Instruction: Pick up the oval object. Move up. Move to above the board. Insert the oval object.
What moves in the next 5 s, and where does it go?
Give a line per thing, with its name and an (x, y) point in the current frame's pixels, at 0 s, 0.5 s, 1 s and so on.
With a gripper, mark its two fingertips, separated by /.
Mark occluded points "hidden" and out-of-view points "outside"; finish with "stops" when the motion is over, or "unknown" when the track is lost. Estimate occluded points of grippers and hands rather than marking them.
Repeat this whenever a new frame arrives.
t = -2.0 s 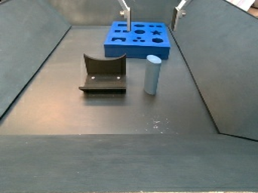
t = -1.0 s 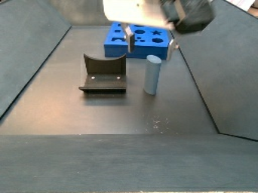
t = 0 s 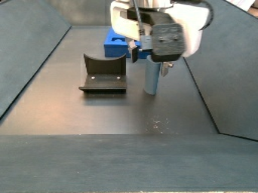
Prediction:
light blue oval peg: (152, 75) (152, 75) (152, 75) (150, 75) (150, 77) (152, 70) (152, 51) (153, 24) (153, 1) hidden hidden
gripper: (136, 62)/(162, 74) (139, 64)/(163, 76) (143, 66)/(156, 75) (144, 68)/(154, 75) (143, 70)/(152, 76) (145, 65)/(156, 72) (145, 46)/(157, 52) (145, 17)/(158, 22) outside outside outside

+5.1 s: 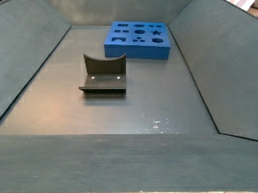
light blue oval peg: hidden hidden hidden (141, 0) (141, 3) (143, 7) (142, 10) (141, 12) (141, 14) (141, 15) (142, 17)
gripper: outside outside outside outside outside (139, 1)/(148, 2) (139, 5)/(149, 6) (135, 7)/(144, 8) (137, 9)/(146, 10) (136, 11)/(145, 12) (137, 14)/(146, 14)

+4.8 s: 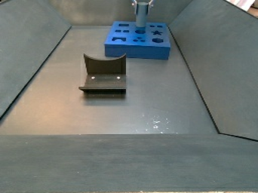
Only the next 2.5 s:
light blue oval peg: (141, 16) (142, 18) (142, 19) (142, 20) (141, 20) (138, 24)
gripper: (137, 13)/(146, 13) (138, 15)/(146, 15) (137, 16)/(146, 16) (138, 17)/(146, 17) (138, 17)/(146, 17) (133, 22)/(141, 22)

